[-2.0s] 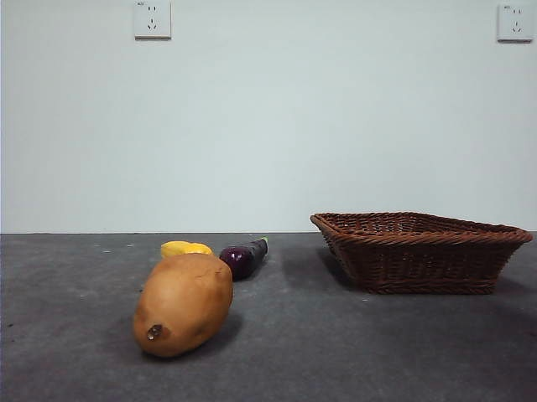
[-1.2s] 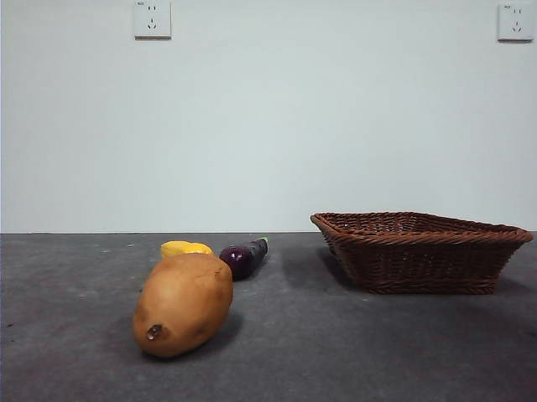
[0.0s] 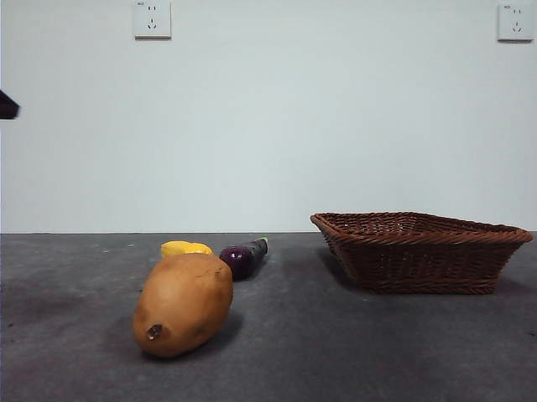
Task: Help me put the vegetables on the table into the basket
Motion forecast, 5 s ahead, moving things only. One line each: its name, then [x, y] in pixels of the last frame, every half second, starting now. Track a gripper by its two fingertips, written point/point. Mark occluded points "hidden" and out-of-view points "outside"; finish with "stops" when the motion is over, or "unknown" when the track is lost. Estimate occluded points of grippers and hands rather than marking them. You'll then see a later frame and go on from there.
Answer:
brown wicker basket: [421, 252] [421, 252] [421, 252] [421, 252] [423, 252] [439, 211] [447, 93] [435, 56] [416, 49] [417, 50] [421, 63]
yellow corn cob: [186, 255] [186, 255] [186, 255] [186, 255] [186, 255] [186, 255] [186, 255] [186, 255] [185, 249] [182, 234] [187, 94]
left gripper: [15, 116]/[18, 108] [55, 162]/[59, 155] [88, 159]/[92, 152] [106, 162]/[110, 155] [117, 168]/[122, 160] [84, 168]/[95, 159] [112, 202]/[184, 173] [133, 246]/[206, 223] [138, 254]/[204, 239] [158, 238]/[201, 232] [177, 100]/[214, 101]
right gripper: outside [471, 130]/[477, 135] [441, 161]/[515, 182] [441, 214]/[505, 224] [461, 243]/[475, 246] [479, 197]/[489, 199] [514, 73]/[525, 76] [522, 32]/[533, 35] outside outside [493, 35]/[504, 39]

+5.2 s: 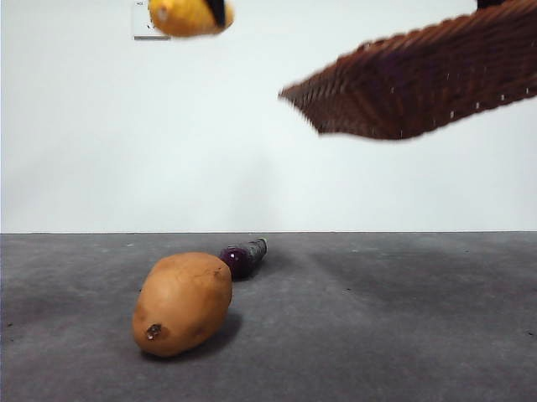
brown wicker basket: [424, 70] [340, 56] [372, 73] [411, 90] [437, 139] [443, 212] [435, 227] [390, 214] [350, 209] [404, 204] [450, 191]
yellow corn cob: [190, 14] hidden hidden hidden hidden [359, 216] [345, 229] [291, 214] hidden [352, 203] hidden
brown potato: [183, 305] [183, 305] [183, 305] [183, 305] [183, 305] [185, 305] [199, 250] [252, 133] [270, 181] [336, 200] [394, 182]
left gripper: [183, 20]/[222, 24] [247, 88]/[290, 75] [231, 94]/[309, 59] outside [116, 239]/[216, 218] [152, 276]/[242, 267] [169, 233]/[240, 228] [215, 134]/[285, 100] [233, 152]/[323, 84] [214, 171]/[294, 133] [205, 213]/[272, 203]
right gripper: [493, 35]/[504, 39] [420, 17]/[432, 21] [436, 42]/[448, 46] [468, 73]/[480, 77] [492, 120]/[505, 124] [499, 183]/[512, 188] [488, 204]/[501, 208] [435, 193]/[448, 197] [393, 186]/[406, 190] [458, 182]/[471, 186] [514, 170]/[525, 173]

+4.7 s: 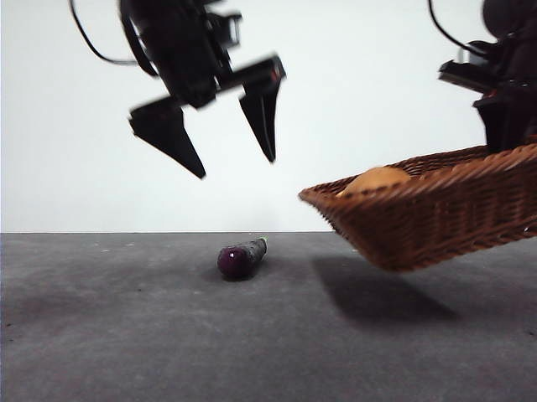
brown wicker basket: [441, 201] [458, 182] [457, 183] [457, 183] [445, 201] [389, 167] [393, 167] [414, 181] [420, 241] [425, 251] [426, 254]
yellow corn cob: [352, 203] hidden hidden hidden [353, 203] hidden hidden [326, 167] [347, 229] [355, 234] [357, 234]
brown potato: [378, 198] [407, 168] [409, 167] [409, 167] [383, 194] [316, 157] [320, 157] [348, 170] [368, 231] [378, 237] [380, 238]
purple eggplant: [243, 258] [243, 258] [242, 258] [235, 257] [281, 121] [359, 96] hidden hidden hidden hidden hidden
left gripper: [203, 177]/[273, 162] [207, 244]/[272, 238] [202, 267]/[265, 265] [210, 266]/[240, 268] [243, 122]/[282, 127] [328, 119]/[367, 108] [257, 82]/[341, 44] outside outside outside outside
right gripper: [502, 180]/[514, 184] [524, 161]/[535, 164] [525, 161]/[535, 164] [525, 161]/[535, 164] [502, 174]/[514, 178] [439, 149]/[451, 153] [442, 148]/[455, 152] [468, 164]/[479, 167] [459, 224]/[469, 228] [457, 214]/[514, 227] outside

